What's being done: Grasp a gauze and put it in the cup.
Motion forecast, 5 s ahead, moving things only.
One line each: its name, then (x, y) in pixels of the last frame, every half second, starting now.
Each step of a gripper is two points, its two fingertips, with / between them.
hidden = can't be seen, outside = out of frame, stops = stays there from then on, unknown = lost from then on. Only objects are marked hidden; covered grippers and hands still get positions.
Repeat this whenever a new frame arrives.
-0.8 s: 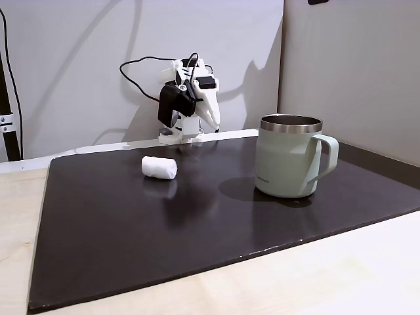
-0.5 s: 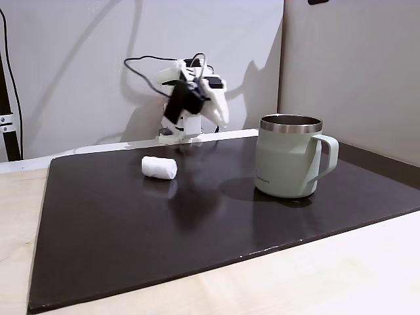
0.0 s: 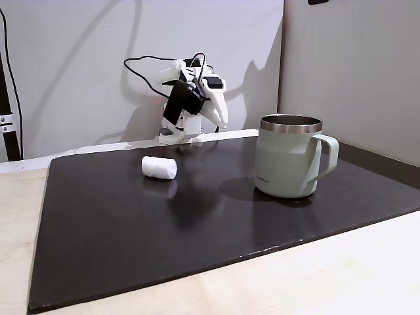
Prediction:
white gauze roll: (159, 168) (159, 168) (159, 168) (159, 168) (160, 168) (161, 162) (177, 129) (201, 79) (247, 72) (283, 91) (289, 99)
white robot gripper: (225, 126)/(222, 128) (195, 110)/(193, 110) (176, 116)/(177, 114) (160, 145)/(170, 141) (155, 169)/(166, 163) (157, 173)/(165, 167) (175, 138)/(177, 135) (201, 86)/(199, 86) (248, 79)/(240, 81) (286, 98)/(276, 100) (300, 106)/(274, 113)

